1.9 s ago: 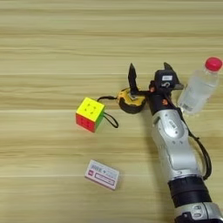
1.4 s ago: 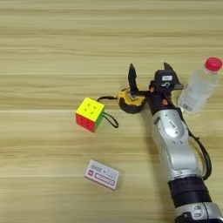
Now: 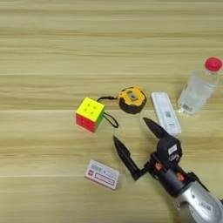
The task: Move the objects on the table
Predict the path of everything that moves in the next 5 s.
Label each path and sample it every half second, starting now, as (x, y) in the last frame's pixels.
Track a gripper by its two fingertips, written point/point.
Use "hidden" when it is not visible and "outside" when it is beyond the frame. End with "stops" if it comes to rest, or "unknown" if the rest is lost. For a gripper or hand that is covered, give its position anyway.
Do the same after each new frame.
small white and red box: (102, 175) (102, 175) (102, 175) (102, 175) (102, 173) (105, 160) (112, 137) (126, 123) (132, 119) stops
yellow and black tape measure: (132, 100) (132, 100) (132, 100) (132, 100) (132, 100) (132, 100) (132, 100) (134, 97) stops
black robot gripper: (113, 136)/(143, 117) (109, 165)/(135, 137) (104, 186)/(126, 151) (101, 186)/(120, 154) (100, 183)/(115, 157) (104, 169)/(116, 151) (111, 147)/(123, 136) (123, 131)/(137, 124) (125, 125)/(142, 118) (109, 125)/(134, 110) (88, 125)/(114, 102)

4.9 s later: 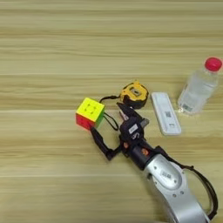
Rubik's cube: (90, 115) (90, 115) (90, 115) (90, 105) (90, 93) (88, 85) (88, 85) (89, 85) stops
black robot gripper: (90, 125)/(117, 103) (80, 124)/(106, 101) (78, 123)/(100, 102) (80, 111)/(101, 96) (82, 96)/(102, 87) (80, 86)/(99, 79) (79, 87)/(99, 80) (78, 89)/(102, 82) (77, 78)/(106, 67) (100, 66)/(134, 57) (138, 68)/(178, 65)

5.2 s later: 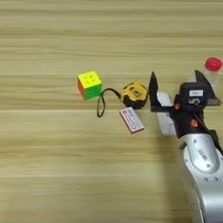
clear water bottle with red cap: (199, 89) (199, 89) (199, 89) (199, 89) (199, 89) (199, 89) (199, 89) (200, 89) (200, 87) (187, 63) (150, 74)
black robot gripper: (153, 71)/(196, 70) (169, 99)/(211, 103) (181, 102)/(221, 106) (183, 97)/(221, 101) (181, 91)/(220, 95) (179, 87)/(217, 90) (180, 84)/(217, 86) (183, 84)/(215, 86) (185, 84)/(211, 85) (169, 61)/(197, 62) (134, 75)/(160, 72)

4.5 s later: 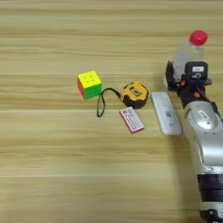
clear water bottle with red cap: (187, 63) (150, 74) (112, 86) (83, 95) (83, 97) stops
black robot gripper: (169, 61)/(197, 62) (134, 75)/(160, 72) (98, 89)/(122, 82) (69, 100)/(93, 90) (67, 102)/(95, 89) (65, 101)/(96, 86) (65, 108)/(97, 93) (89, 122)/(121, 107) (115, 117)/(149, 107) (125, 106)/(159, 99) (125, 97)/(157, 93)

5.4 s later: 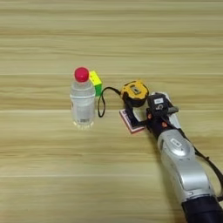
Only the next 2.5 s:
yellow and black tape measure: (135, 94) (135, 94) (134, 93) (135, 93) (144, 89) (186, 73)
black robot gripper: (125, 94)/(156, 92) (122, 94)/(152, 89) (120, 94)/(148, 86) (121, 93)/(148, 86) (130, 88)/(156, 83) (171, 70)/(200, 69)

